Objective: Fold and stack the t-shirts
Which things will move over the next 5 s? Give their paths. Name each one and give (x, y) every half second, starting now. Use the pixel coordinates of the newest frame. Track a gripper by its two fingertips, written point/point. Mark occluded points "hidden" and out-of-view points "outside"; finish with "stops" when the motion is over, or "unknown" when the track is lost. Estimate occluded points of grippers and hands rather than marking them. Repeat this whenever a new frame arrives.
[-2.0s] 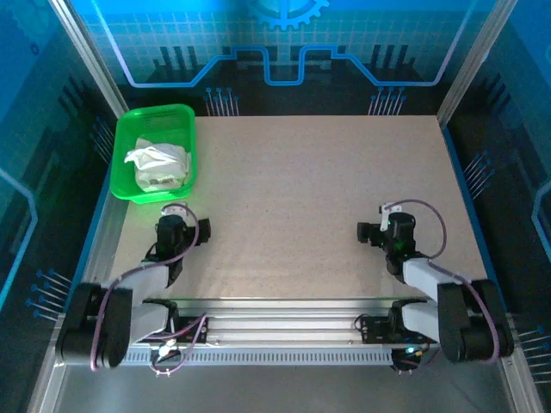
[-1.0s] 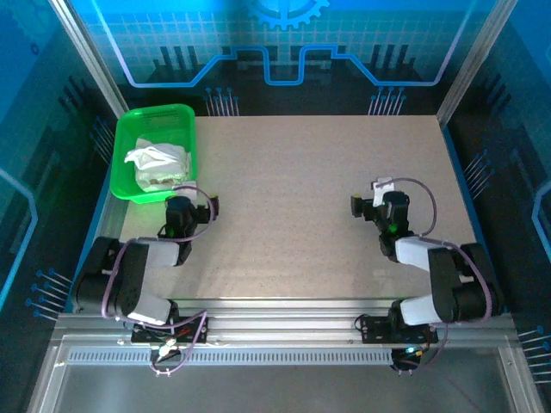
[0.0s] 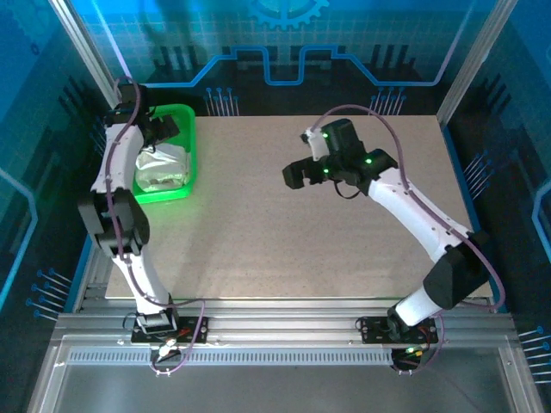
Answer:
white t-shirt: (160, 165) (162, 164) (181, 147) (271, 105) (266, 175) (260, 194) (261, 194) (264, 194) (275, 186) (279, 167) (290, 135)
robot's left gripper: (142, 146)/(170, 132) (160, 171)/(172, 163) (163, 110)/(165, 109) (250, 57)/(252, 56) (235, 195)/(255, 177) (216, 210)/(238, 193) (230, 223)/(247, 211) (243, 210)/(244, 209) (233, 151)/(233, 151) (199, 126)/(199, 126) (207, 84)/(208, 84)
robot's right gripper: (288, 175)/(315, 165) (274, 189)/(299, 177) (295, 182)/(322, 174) (335, 164)/(364, 167) (327, 196)/(354, 198) (288, 237)/(307, 234) (281, 231)/(293, 231) (292, 221)/(292, 221) (323, 160)/(323, 160) (380, 135)/(380, 135) (390, 100)/(390, 100)

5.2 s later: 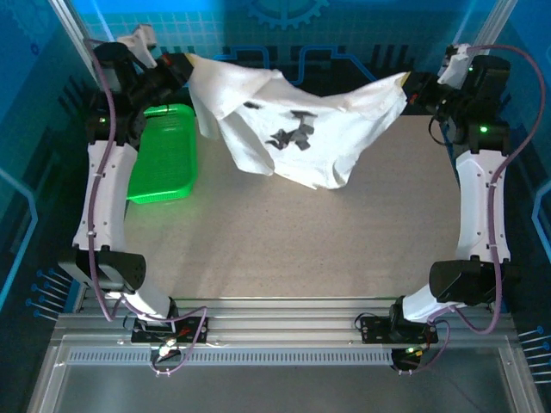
white t-shirt: (294, 122) (292, 151) (290, 179) (288, 196) (288, 196) (289, 196) (289, 197) (289, 198) (290, 196) (292, 194) (295, 190)
robot's left gripper: (190, 60)/(191, 59) (206, 169)/(208, 166) (201, 217)/(217, 201) (227, 279)/(247, 267) (238, 277)/(249, 270) (236, 260)/(236, 260) (231, 250)/(233, 249) (234, 275)/(249, 267) (235, 279)/(250, 274) (243, 276)/(244, 276) (240, 196)/(240, 196)
robot's right gripper: (405, 79)/(405, 79) (390, 181)/(392, 182) (385, 218)/(403, 231) (365, 240)/(388, 253) (362, 253)/(384, 267) (370, 249)/(389, 264) (380, 258)/(387, 263) (383, 259)/(383, 260) (382, 258)/(382, 259) (380, 256)/(380, 256) (392, 194)/(392, 194)

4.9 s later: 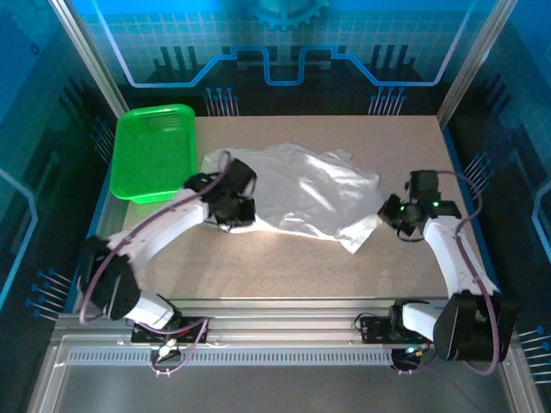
white t-shirt: (293, 192) (306, 184) (320, 176) (315, 149) (310, 110) (307, 92) (303, 133) (299, 175) (298, 191) stops
robot's left gripper: (246, 223)/(246, 223) (218, 146)/(219, 146) (185, 94)/(185, 94) (201, 68)/(201, 68) (200, 22)/(200, 22) (204, 92)/(204, 92) (192, 220)/(212, 203) (192, 233)/(214, 215) (197, 273)/(220, 256) (210, 271)/(224, 257) (213, 268)/(214, 268)
robot's right gripper: (382, 216)/(382, 216) (424, 149)/(424, 149) (463, 106)/(463, 106) (435, 73)/(436, 73) (431, 21)/(431, 21) (410, 110)/(410, 110) (380, 230)/(398, 252) (383, 234)/(404, 254) (377, 251)/(397, 268) (376, 256)/(393, 270) (383, 253)/(383, 254)

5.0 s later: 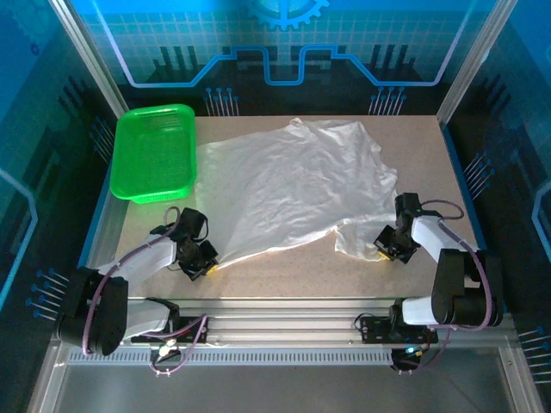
white t-shirt: (298, 191) (298, 195) (299, 205) (301, 193) (301, 190) stops
robot's left gripper: (213, 268)/(214, 268) (205, 267)/(205, 267) (199, 260)/(199, 260) (200, 234)/(200, 234) (201, 218)/(202, 218) (202, 208)/(202, 208) (196, 183)/(218, 170) (227, 227)/(250, 214) (227, 221)/(250, 208) (222, 228)/(246, 215) (224, 223)/(247, 210)
robot's right gripper: (383, 253)/(383, 253) (396, 249)/(396, 249) (404, 247)/(404, 248) (399, 200)/(399, 200) (389, 176)/(389, 176) (377, 165)/(378, 165) (356, 140)/(371, 149) (343, 204)/(353, 210) (349, 203)/(350, 204) (328, 152)/(338, 160) (344, 185)/(358, 193)

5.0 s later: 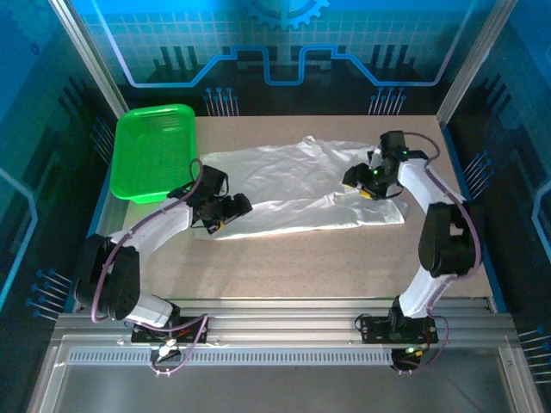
white t-shirt: (300, 188) (300, 188) (300, 188) (300, 188) (300, 188) (300, 188) (300, 192) (301, 202) (302, 213) (302, 219) (301, 225)
robot's left gripper: (224, 223)/(247, 211) (226, 218)/(249, 207) (224, 219)/(248, 209) (221, 227)/(245, 217) (216, 221)/(237, 211) (211, 240)/(223, 234) (210, 236)/(228, 226) (217, 220)/(232, 213) (219, 239)/(223, 237) (215, 221)/(237, 210) (213, 175)/(233, 167)
robot's right gripper: (345, 185)/(359, 193) (335, 171)/(350, 175) (337, 183)/(338, 183) (320, 171)/(323, 171) (351, 172)/(367, 176) (369, 228)/(379, 231) (370, 209)/(387, 217) (361, 197)/(375, 202) (372, 230)/(376, 231) (364, 206)/(385, 213) (337, 168)/(355, 167)

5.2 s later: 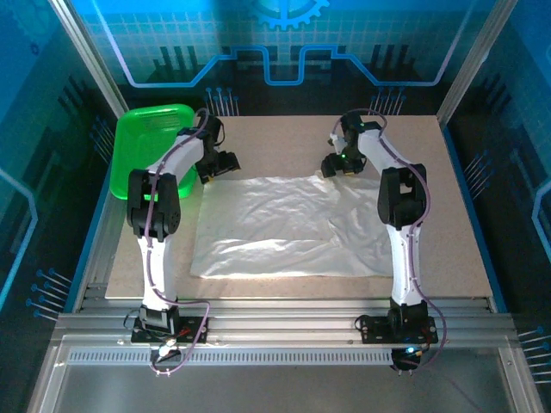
robot's left gripper: (213, 180)/(233, 172) (213, 194)/(233, 185) (212, 195)/(232, 184) (215, 220)/(236, 208) (211, 205)/(233, 193) (209, 206)/(232, 194) (207, 213)/(230, 202) (206, 215)/(230, 204) (207, 216)/(230, 205) (213, 192)/(234, 181) (219, 188)/(236, 182)
robot's right gripper: (326, 176)/(344, 173) (326, 170)/(330, 170) (336, 182)/(336, 182) (342, 240)/(362, 246) (370, 190)/(387, 199) (347, 189)/(364, 192) (346, 203)/(358, 203) (347, 202)/(348, 202) (351, 184)/(351, 184) (351, 186)/(351, 186) (350, 190)/(350, 190)

